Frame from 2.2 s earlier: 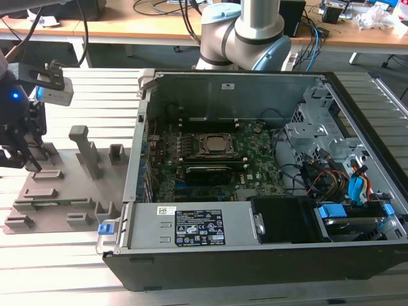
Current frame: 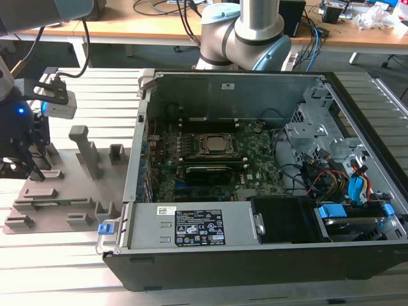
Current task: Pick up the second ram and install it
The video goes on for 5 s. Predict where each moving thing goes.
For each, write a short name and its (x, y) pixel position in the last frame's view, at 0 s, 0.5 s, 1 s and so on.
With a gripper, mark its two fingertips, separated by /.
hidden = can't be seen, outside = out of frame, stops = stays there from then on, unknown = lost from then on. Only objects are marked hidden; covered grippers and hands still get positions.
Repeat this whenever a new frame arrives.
black robot gripper: (38, 180)/(46, 168) (39, 182)/(47, 170) (40, 185)/(47, 173) (41, 188)/(48, 176) (42, 193)/(49, 181) (43, 195)/(50, 183) (44, 196)/(51, 184) (45, 198)/(52, 186) (47, 200)/(53, 188) (48, 202)/(55, 190) (50, 205)/(56, 193)

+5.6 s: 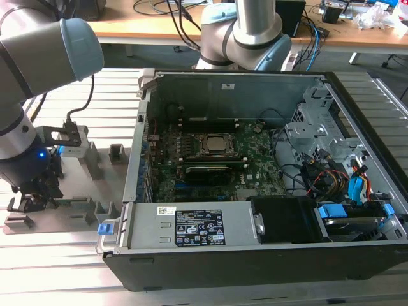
green RAM stick: (54, 203) (54, 203) (54, 203) (54, 203) (54, 203) (54, 203) (52, 201) (50, 199) (48, 197) (45, 194) (43, 192)
black robot gripper: (52, 207)/(58, 196) (53, 208)/(58, 197) (53, 207)/(57, 198) (54, 205)/(55, 201) (54, 205)/(55, 201) (54, 205)/(55, 201) (52, 203)/(54, 200) (51, 202)/(53, 198) (49, 199)/(51, 195) (47, 197)/(49, 193) (45, 195)/(47, 191)

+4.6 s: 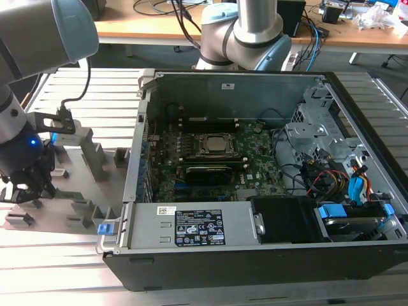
green RAM stick: (45, 194) (43, 192) (41, 190) (40, 188) (38, 186) (37, 185) (36, 183) (34, 182) (32, 179) (29, 175) (26, 171)
black robot gripper: (47, 196)/(48, 193) (45, 195)/(47, 191) (43, 193)/(45, 189) (42, 191)/(44, 187) (40, 189)/(42, 185) (39, 187)/(41, 183) (37, 185)/(39, 182) (36, 184)/(38, 180) (34, 180)/(35, 177) (31, 177)/(33, 173) (28, 173)/(30, 170)

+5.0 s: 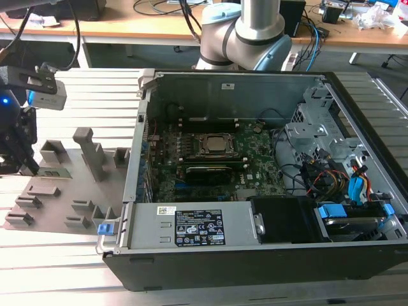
green RAM stick: (26, 171) (25, 170) (23, 167) (21, 164) (18, 161) (15, 157) (11, 153) (8, 148) (5, 143) (4, 138) (4, 134)
black robot gripper: (28, 173)/(30, 170) (26, 172)/(28, 168) (25, 169)/(26, 165) (22, 166)/(24, 162) (20, 163)/(22, 159) (16, 159)/(18, 155) (13, 155)/(15, 151) (10, 150)/(11, 147) (6, 146)/(8, 142) (6, 141)/(8, 137) (6, 136)/(8, 132)

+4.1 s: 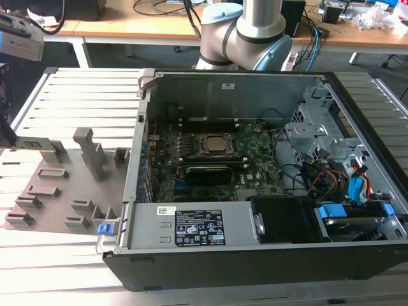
green RAM stick: (4, 142) (4, 137) (4, 133) (4, 128) (4, 123) (23, 123) (42, 122) (62, 122) (81, 121) (94, 121) (107, 121)
black robot gripper: (6, 145)/(8, 141) (6, 140)/(8, 136) (6, 135)/(8, 131) (6, 130)/(8, 126) (6, 125)/(8, 121) (25, 125)/(27, 121) (44, 124)/(46, 120) (64, 124)/(65, 120) (83, 124)/(84, 119) (96, 124)/(97, 119) (109, 124)/(111, 119)

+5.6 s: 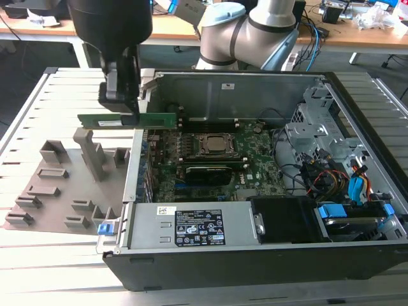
green RAM stick: (127, 121) (146, 121) (164, 120) (183, 120) (202, 120) (219, 119) (236, 117) (235, 115) (235, 109) (233, 100) (234, 104)
black robot gripper: (130, 123)/(131, 119) (149, 123)/(149, 118) (167, 123)/(168, 118) (186, 122)/(186, 118) (206, 122)/(206, 117) (223, 120)/(223, 116) (241, 119)/(240, 114) (240, 117)/(239, 112) (239, 111)/(238, 107) (237, 102)/(237, 98) (238, 106)/(238, 102)

